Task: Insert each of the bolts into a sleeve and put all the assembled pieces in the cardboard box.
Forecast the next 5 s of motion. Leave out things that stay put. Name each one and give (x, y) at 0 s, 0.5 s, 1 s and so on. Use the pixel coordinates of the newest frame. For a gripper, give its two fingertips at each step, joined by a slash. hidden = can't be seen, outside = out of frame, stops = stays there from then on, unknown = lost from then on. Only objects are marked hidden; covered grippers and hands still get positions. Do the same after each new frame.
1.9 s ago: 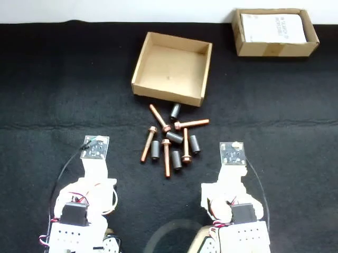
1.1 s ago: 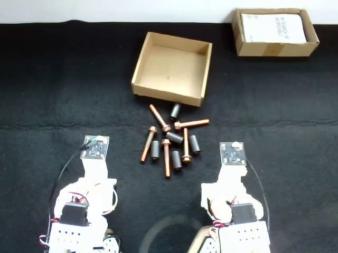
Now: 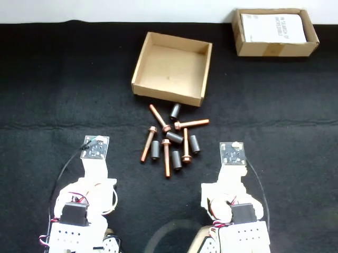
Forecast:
left gripper: (100, 179)/(105, 179) (100, 179)/(105, 179) (92, 143)/(96, 143) (71, 156)/(76, 156) (56, 163)/(61, 164) (69, 150)/(74, 149) (94, 139)/(98, 139) (98, 145)/(103, 144) (103, 151)/(107, 150) stops
right gripper: (220, 180)/(224, 180) (220, 180)/(224, 180) (220, 180)/(224, 180) (220, 180)/(224, 180) (219, 180)/(223, 180) (215, 168)/(220, 168) (206, 133)/(210, 133) (200, 136)/(208, 135) (193, 139)/(205, 137) (188, 143)/(202, 140) (189, 145)/(201, 142)

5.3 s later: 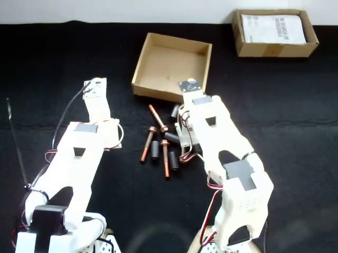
black sleeve: (195, 144) (201, 143) (220, 132) (241, 154) (239, 166) (239, 166) (238, 171) (237, 177) (238, 179) (238, 174) (237, 166)
copper bolt: hidden (191, 124) (191, 124) (191, 124) (191, 124) (191, 124) (190, 121) (187, 114) (184, 109) (182, 111) (182, 113)
left gripper: (104, 150)/(108, 149) (104, 150)/(108, 149) (136, 132)/(140, 132) (172, 122)/(182, 122) (190, 127)/(206, 125) (186, 126)/(197, 124) (183, 122)/(190, 121) (179, 115)/(185, 113) (174, 111)/(180, 106) (172, 110)/(178, 105) (174, 107)/(181, 104)
right gripper: (191, 145)/(200, 143) (196, 143)/(206, 141) (215, 132)/(225, 131) (236, 153)/(246, 154) (234, 164)/(244, 165) (234, 164)/(244, 165) (233, 169)/(243, 169) (233, 176)/(242, 175) (233, 178)/(243, 177) (233, 173)/(242, 171) (230, 161)/(239, 159)

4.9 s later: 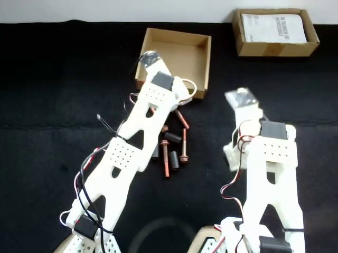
black sleeve: (237, 166) hidden (213, 143) (198, 146) (183, 139) (183, 139) (183, 139) (183, 140) (182, 140) (181, 130) (189, 93)
copper bolt: (180, 115) (190, 104) (185, 77) (171, 71) (171, 106) (180, 106) (181, 109) (181, 122) (182, 137) (182, 130) (189, 93)
left gripper: (172, 110)/(178, 106) (186, 96)/(193, 96) (181, 67)/(189, 67) (167, 63)/(176, 63) (168, 90)/(176, 91) (177, 96)/(185, 97) (177, 100)/(185, 101) (170, 111)/(181, 114) (161, 125)/(176, 129) (134, 133)/(157, 137) (82, 135)/(99, 134)
right gripper: (232, 166)/(242, 164) (218, 143)/(229, 142) (206, 143)/(219, 141) (191, 147)/(203, 144) (176, 140)/(188, 135) (176, 140)/(188, 135) (176, 140)/(189, 135) (176, 141)/(188, 136) (176, 141)/(188, 136) (175, 131)/(187, 126) (182, 91)/(192, 86)

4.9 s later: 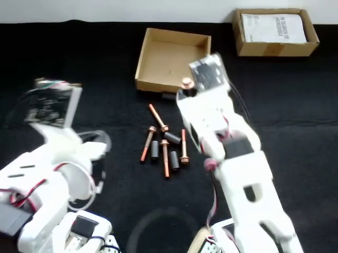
black sleeve: (189, 93) hidden hidden hidden hidden hidden hidden hidden hidden hidden (180, 85)
copper bolt: (189, 93) hidden hidden hidden hidden hidden hidden hidden hidden hidden (177, 85)
black sleeve: (170, 96) (170, 96) (170, 96) (170, 96) (170, 96) hidden hidden hidden hidden hidden (209, 83)
left gripper: (84, 133)/(103, 133) (71, 140)/(81, 139) (69, 146)/(77, 145) (69, 148)/(77, 146) (68, 149)/(76, 147) (65, 151)/(74, 149) (63, 151)/(72, 149) (62, 150)/(71, 148) (66, 151)/(75, 150) (72, 149)/(80, 148) (77, 146)/(86, 145)
right gripper: (182, 93)/(194, 90) (183, 80)/(186, 71) (182, 88)/(184, 78) (177, 89)/(181, 77) (170, 96)/(176, 84) (167, 103)/(173, 91) (169, 103)/(174, 91) (168, 100)/(172, 91) (173, 95)/(178, 86) (186, 83)/(194, 74) (204, 89)/(216, 80)

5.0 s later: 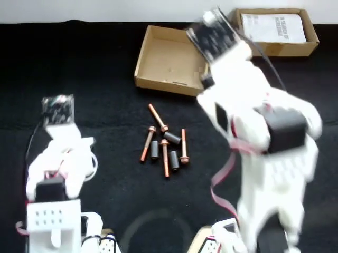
black sleeve: (209, 83) (271, 147) hidden hidden hidden hidden hidden (216, 138) (208, 137) (194, 136) (180, 135)
copper bolt: (158, 118) (158, 118) (158, 118) (158, 118) (158, 118) (161, 117) (162, 110) (167, 96) (173, 92) (177, 98) (181, 104)
left gripper: (77, 146)/(86, 145) (107, 119)/(114, 126) (134, 118)/(135, 131) (148, 112)/(144, 126) (158, 111)/(151, 124) (163, 114)/(157, 120) (165, 108)/(163, 114) (169, 87)/(173, 92) (173, 80)/(180, 83) (175, 87)/(182, 88) (177, 93)/(185, 93)
right gripper: (204, 89)/(216, 80) (265, 149)/(278, 147) (261, 178)/(274, 176) (261, 177)/(274, 175) (260, 177)/(273, 175) (259, 178)/(272, 175) (254, 168)/(267, 165) (227, 148)/(239, 147) (201, 137)/(214, 136) (186, 136)/(200, 134) (171, 135)/(186, 132)

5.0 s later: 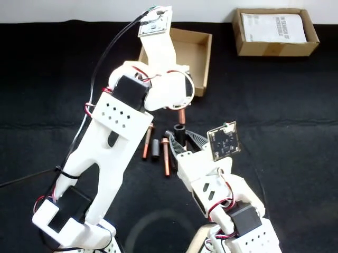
black sleeve: (180, 135) (180, 135) (180, 135) (180, 135) (180, 135) (180, 135) (180, 134) (182, 134) (181, 133) (191, 105) hidden
copper bolt: (181, 104) (176, 108) (177, 105) (179, 101) (181, 99) (180, 106) (175, 114) (182, 128) (181, 133) (192, 105) hidden
left gripper: (177, 93)/(185, 93) (172, 96)/(180, 96) (175, 94)/(182, 94) (177, 90)/(184, 91) (178, 87)/(186, 89) (177, 95)/(185, 95) (171, 102)/(178, 103) (173, 120)/(183, 122) (146, 134)/(170, 140) (86, 130)/(91, 130) (50, 147)/(55, 146)
right gripper: (171, 135)/(186, 132) (171, 135)/(186, 132) (171, 135)/(186, 132) (171, 135)/(186, 132) (172, 135)/(186, 132) (172, 135)/(186, 132) (172, 134)/(186, 130) (175, 134)/(189, 130) (174, 133)/(187, 129) (185, 105)/(197, 102) (183, 86)/(190, 79)

